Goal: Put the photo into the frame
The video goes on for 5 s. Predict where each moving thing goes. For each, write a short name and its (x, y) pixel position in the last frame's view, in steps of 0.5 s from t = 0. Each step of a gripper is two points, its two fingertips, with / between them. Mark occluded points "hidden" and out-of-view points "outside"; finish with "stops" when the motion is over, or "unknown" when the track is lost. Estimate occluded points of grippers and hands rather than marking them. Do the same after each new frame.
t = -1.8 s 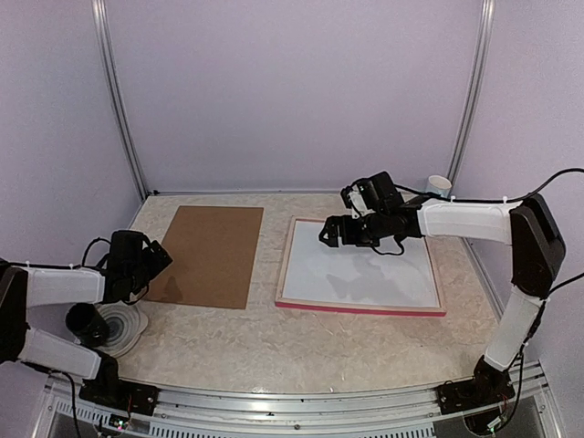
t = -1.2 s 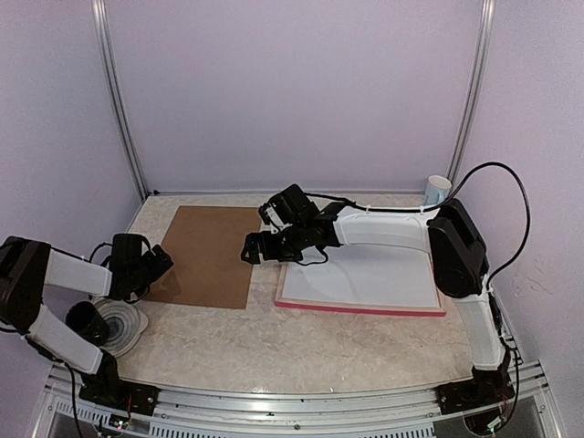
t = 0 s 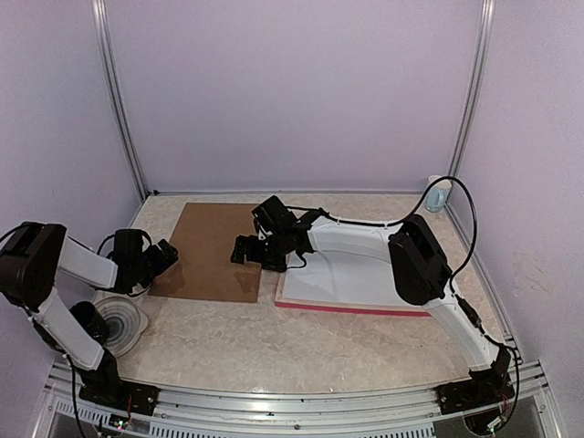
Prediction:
brown backing board: (215, 251) (218, 252) (222, 253) (230, 258) (237, 262) (238, 263) (239, 263) (237, 262) (235, 255) stops
robot's left gripper: (155, 271)/(176, 251) (157, 273)/(179, 254) (158, 274)/(180, 256) (169, 282)/(191, 264) (175, 286)/(198, 269) stops
robot's right gripper: (232, 261)/(263, 268) (238, 256)/(264, 267) (239, 255)/(264, 266) (253, 259)/(279, 269) (262, 263)/(288, 274) (264, 267)/(290, 279) (264, 272)/(289, 284) (266, 276)/(285, 287) (258, 263)/(270, 275) (257, 270)/(263, 277) (259, 275)/(261, 277)

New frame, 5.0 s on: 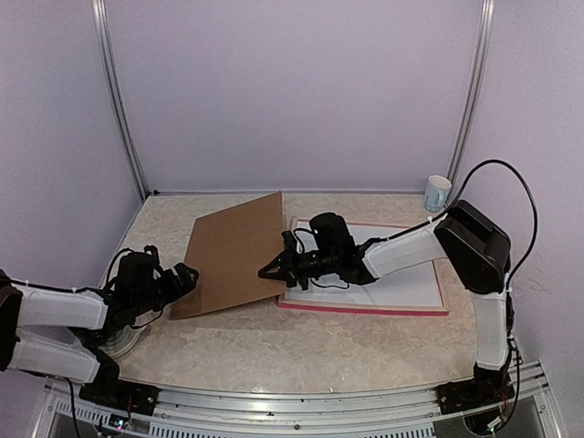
brown backing board: (235, 256) (230, 255) (247, 209) (294, 160) (357, 130) (373, 135) (384, 140) (378, 140) (365, 141) (346, 149) (313, 163)
red-edged wooden picture frame: (361, 266) (361, 266) (361, 266) (361, 266) (361, 266) (361, 266) (359, 266) (346, 270) (320, 274) (302, 273) (297, 272)
robot's left gripper: (173, 289)/(197, 273) (160, 280)/(185, 265) (159, 280)/(185, 265) (194, 276)/(224, 267) (254, 260)/(287, 257) (270, 271)/(300, 273) (275, 273)/(292, 275) (262, 277)/(274, 278) (228, 282)/(239, 280) (216, 286)/(222, 285) (195, 277)/(213, 272)
robot's right gripper: (259, 275)/(261, 277) (258, 275)/(258, 275) (277, 228)/(277, 228) (328, 190)/(328, 190) (394, 174)/(395, 174) (408, 184)/(409, 184) (409, 187)/(409, 187) (406, 188)/(407, 188) (401, 189)/(401, 189) (392, 196)/(392, 196) (374, 205)/(374, 205)

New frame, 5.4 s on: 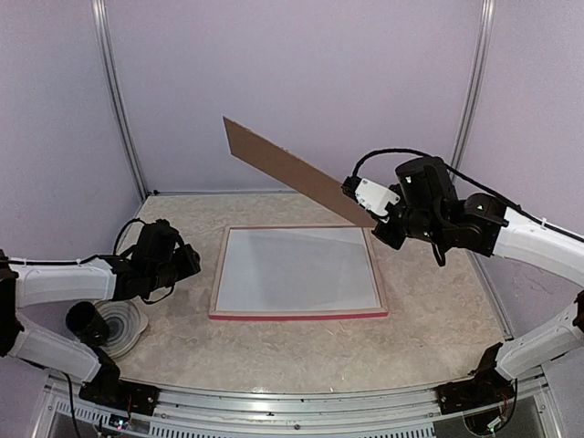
brown backing board: (299, 174) (288, 213) (286, 237) (288, 244) (288, 248) stops
robot's left gripper: (180, 265)/(198, 257) (170, 270)/(188, 261) (171, 275)/(189, 266) (173, 275)/(191, 265) (173, 279)/(192, 270) (175, 279)/(193, 270) (175, 281)/(193, 272) stops
robot's right gripper: (370, 211)/(370, 210) (361, 238)/(362, 237) (355, 247)/(355, 246) (356, 254)/(356, 253) (352, 257)/(352, 257) (349, 255)/(349, 254) (347, 257)/(347, 256) (347, 257)/(347, 256) (350, 257)/(350, 256) (350, 256)/(350, 256) (350, 257)/(351, 251)

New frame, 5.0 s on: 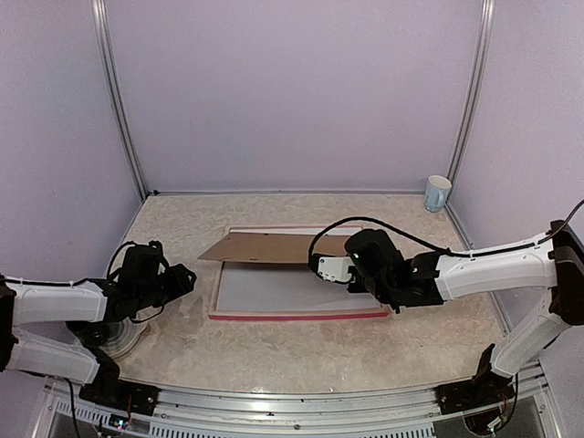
brown backing board: (289, 249) (290, 252) (292, 258) (294, 263) (294, 261) (294, 261) (294, 263) (295, 265) (295, 266) (294, 264) (292, 262)
robot's right gripper: (350, 257)/(351, 252) (353, 263)/(355, 249) (357, 276)/(359, 261) (357, 289)/(359, 275) (357, 296)/(359, 282) (354, 294)/(356, 280) (354, 293)/(356, 279) (355, 302)/(358, 284) (355, 304)/(359, 284) (355, 302)/(359, 282) (349, 305)/(354, 284)

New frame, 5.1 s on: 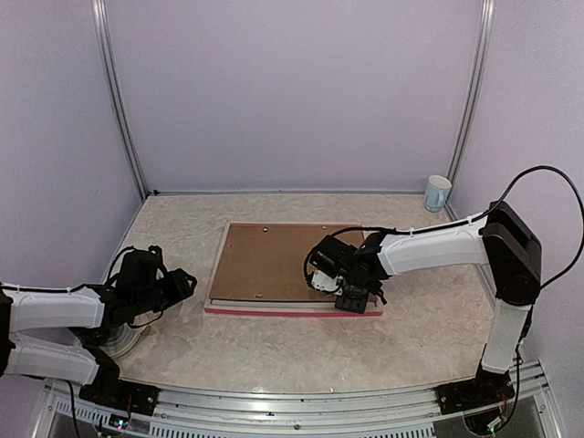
robot's left gripper: (178, 290)/(195, 280) (179, 290)/(196, 280) (181, 291)/(198, 281) (182, 292)/(200, 282) (185, 277)/(209, 265) (199, 265)/(226, 255) (204, 269)/(225, 262) (208, 269)/(220, 265) (203, 281)/(213, 277) (196, 289)/(210, 283) (200, 259)/(219, 250)
robot's right gripper: (348, 306)/(353, 284) (345, 309)/(351, 287) (345, 303)/(352, 279) (342, 302)/(353, 269) (347, 271)/(371, 243) (359, 252)/(387, 238) (364, 241)/(383, 237) (354, 251)/(372, 249) (353, 259)/(371, 257) stops

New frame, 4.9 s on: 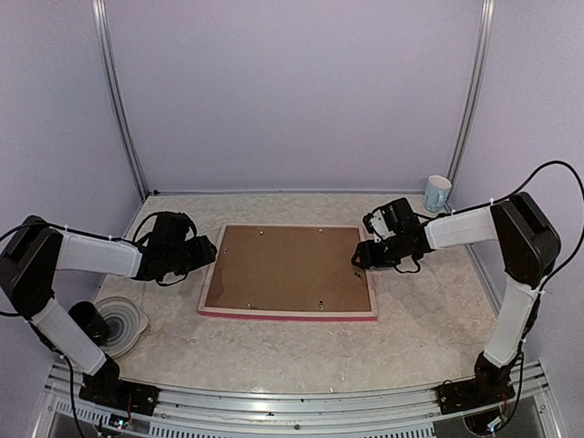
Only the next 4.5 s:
brown backing board: (289, 267) (287, 269) (285, 274) (289, 287) stops
red-edged wooden picture frame: (289, 271) (287, 273) (285, 278) (289, 290) stops
robot's left gripper: (197, 258)/(215, 250) (204, 266)/(223, 258) (200, 281)/(218, 273) (197, 282)/(216, 274) (197, 269)/(221, 264) (199, 273)/(223, 269) stops
robot's right gripper: (353, 261)/(370, 260) (355, 262)/(364, 261) (357, 266)/(363, 265) (361, 268)/(373, 266) (359, 282)/(373, 276) (357, 290)/(372, 283) stops

